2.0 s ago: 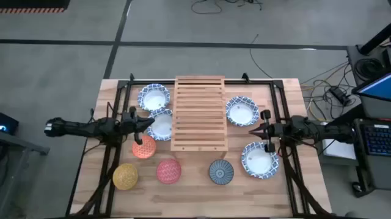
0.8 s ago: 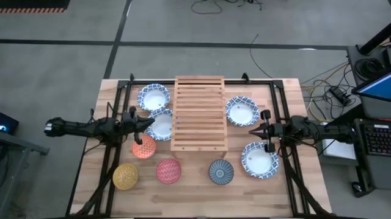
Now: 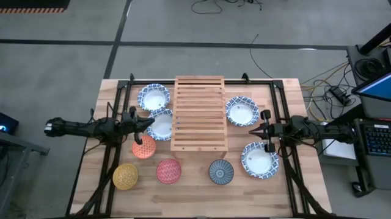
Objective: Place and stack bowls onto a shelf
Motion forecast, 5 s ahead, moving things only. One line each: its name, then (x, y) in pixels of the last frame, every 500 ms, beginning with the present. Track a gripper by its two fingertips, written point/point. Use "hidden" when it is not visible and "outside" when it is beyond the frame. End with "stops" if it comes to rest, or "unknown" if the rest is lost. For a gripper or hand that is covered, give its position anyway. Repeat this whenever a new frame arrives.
robot's left gripper: (155, 120)/(155, 120) (151, 115)/(151, 115) (150, 113)/(150, 113) (150, 113)/(150, 113) (149, 110)/(149, 110) stops
robot's right gripper: (247, 133)/(247, 133) (248, 124)/(248, 124) (239, 121)/(239, 121) (239, 147)/(239, 147) (239, 174)/(239, 174) (231, 177)/(231, 177) (231, 178)/(231, 178) (224, 186)/(225, 178) (225, 188)/(224, 179) (224, 185)/(224, 182) (220, 190)/(220, 189)

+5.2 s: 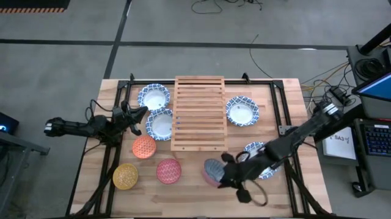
blue striped bowl: (214, 172) (207, 126) (205, 94) hidden hidden hidden hidden (203, 86) stops
robot's left gripper: (148, 107)/(148, 107) (144, 105)/(144, 105) (139, 100)/(139, 100) (139, 100)/(139, 100) (139, 100)/(139, 100) (139, 100)/(139, 100) (139, 100)/(139, 100) (151, 108)/(151, 108) (148, 99)/(148, 99) (155, 107)/(155, 107) (152, 106)/(152, 106)
robot's right gripper: (217, 185)/(216, 185) (207, 139)/(207, 139) (204, 106)/(204, 106) (199, 97)/(199, 97) (203, 97)/(203, 97) (203, 98)/(203, 96) (201, 96)/(202, 90) (204, 110)/(204, 105) (213, 150)/(212, 145) (221, 167)/(220, 162) (223, 168)/(222, 164)

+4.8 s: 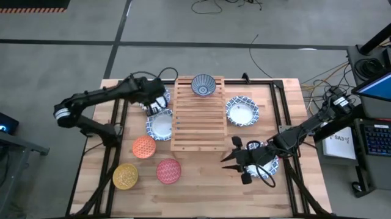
white bowl with blue patterned rim: (154, 98) (154, 98) (154, 98) (154, 98) (153, 97) (151, 96) (145, 85) (143, 74) (164, 100) (188, 114) (197, 119)
robot's left gripper: (151, 98)/(151, 99) (148, 106)/(148, 106) (145, 106)/(145, 110) (145, 105)/(145, 111) (146, 107)/(146, 110) (143, 107)/(143, 107) (138, 96)/(138, 96) (138, 92)/(138, 92) (154, 116)/(154, 116) (173, 128)/(173, 128) (184, 131)/(184, 132)
robot's right gripper: (222, 167)/(221, 163) (223, 168)/(222, 164) (223, 168)/(222, 164) (223, 168)/(222, 164) (223, 168)/(222, 164) (223, 168)/(222, 164) (222, 168)/(221, 165) (222, 168)/(221, 165) (222, 168)/(221, 165) (227, 177)/(226, 174) (230, 181)/(228, 178)

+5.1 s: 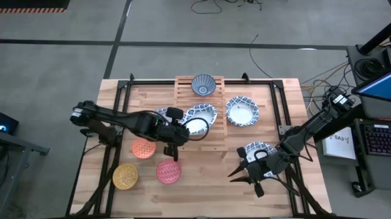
robot's left gripper: (185, 130)/(184, 131) (185, 124)/(184, 130) (177, 120)/(177, 127) (167, 122)/(168, 128) (163, 126)/(165, 131) (162, 121)/(164, 127) (160, 115)/(163, 121) stops
robot's right gripper: (230, 181)/(228, 178) (229, 180)/(228, 176) (226, 171)/(226, 167) (225, 167)/(225, 164) (224, 159)/(224, 156) (225, 146)/(226, 144) (246, 118)/(248, 117) (248, 132)/(249, 129) (245, 130)/(247, 123) (241, 127)/(244, 120) (242, 127)/(244, 120)

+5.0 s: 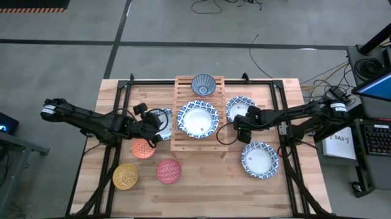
white bowl with blue patterned rim: (242, 111) (243, 109) (245, 106) (241, 84) (224, 96) (206, 108) (196, 115) (198, 116) stops
robot's right gripper: (242, 127)/(244, 120) (242, 124)/(243, 122) (244, 117)/(244, 117) (241, 96)/(241, 96) (227, 103)/(227, 103) (208, 127)/(208, 126) (208, 130)/(208, 129) (209, 129)/(208, 129) (207, 131)/(207, 130) (208, 133)/(207, 128) (213, 138)/(213, 131)

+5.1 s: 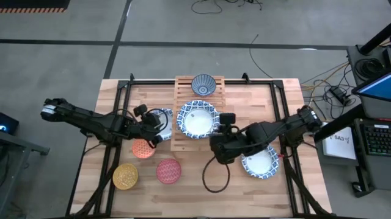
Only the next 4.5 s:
orange patterned bowl: (144, 147) (144, 147) (144, 147) (144, 147) (144, 148) (147, 152) (156, 144) (170, 130) (184, 113) (194, 88)
robot's left gripper: (161, 118)/(164, 123) (147, 127)/(150, 132) (136, 131)/(140, 135) (139, 134)/(143, 138) (140, 138)/(143, 141) (143, 141)/(143, 141) (147, 145)/(147, 145) (165, 124)/(165, 124) (180, 97)/(180, 97) (186, 70)/(186, 70)
robot's right gripper: (215, 138)/(215, 133) (219, 143)/(219, 141) (220, 143)/(220, 140) (218, 144)/(218, 142) (218, 144)/(218, 142) (218, 144)/(218, 142) (219, 149)/(219, 147) (222, 152)/(222, 150) (229, 151)/(229, 149) (232, 150)/(232, 147)

